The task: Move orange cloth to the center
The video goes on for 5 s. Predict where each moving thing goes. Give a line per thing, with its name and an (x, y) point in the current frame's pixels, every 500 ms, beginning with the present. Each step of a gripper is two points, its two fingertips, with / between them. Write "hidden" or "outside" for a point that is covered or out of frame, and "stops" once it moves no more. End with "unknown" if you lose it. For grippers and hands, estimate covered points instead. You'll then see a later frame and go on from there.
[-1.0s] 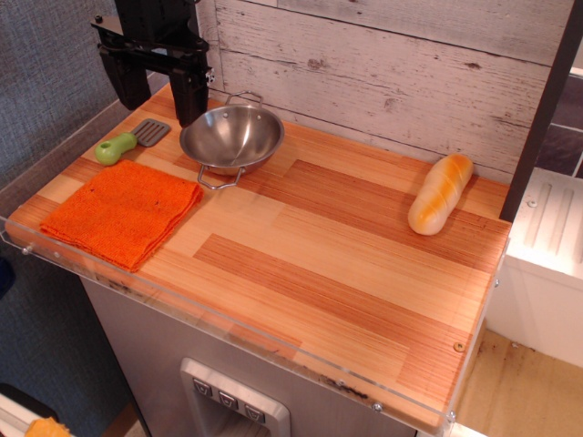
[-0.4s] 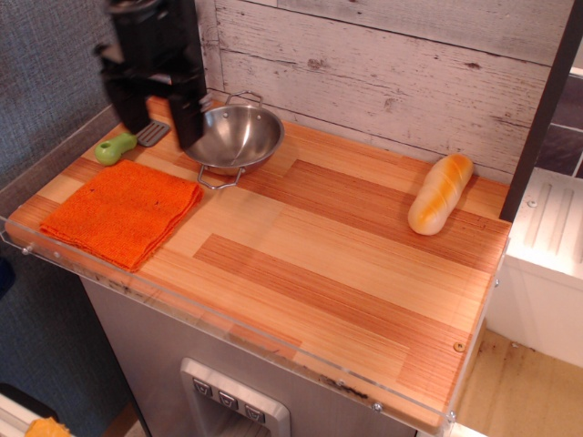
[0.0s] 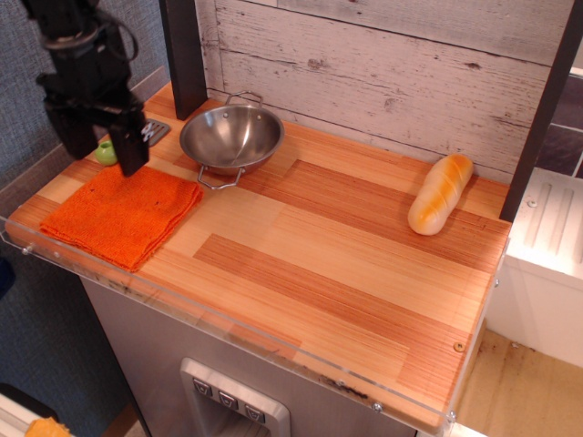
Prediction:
orange cloth: (123, 214) (123, 214) (123, 214) (159, 224) (222, 238) (299, 265) (308, 283) (301, 278) (293, 272) stops
black robot gripper: (84, 155)/(134, 172) (92, 195)/(141, 215) (97, 210)/(144, 232) (133, 219)/(181, 242) (196, 228)/(242, 258) (269, 257)/(321, 288) (278, 274)/(330, 310) (275, 251)/(319, 290) (271, 228)/(309, 269) (261, 211)/(306, 249) (250, 195)/(303, 229)

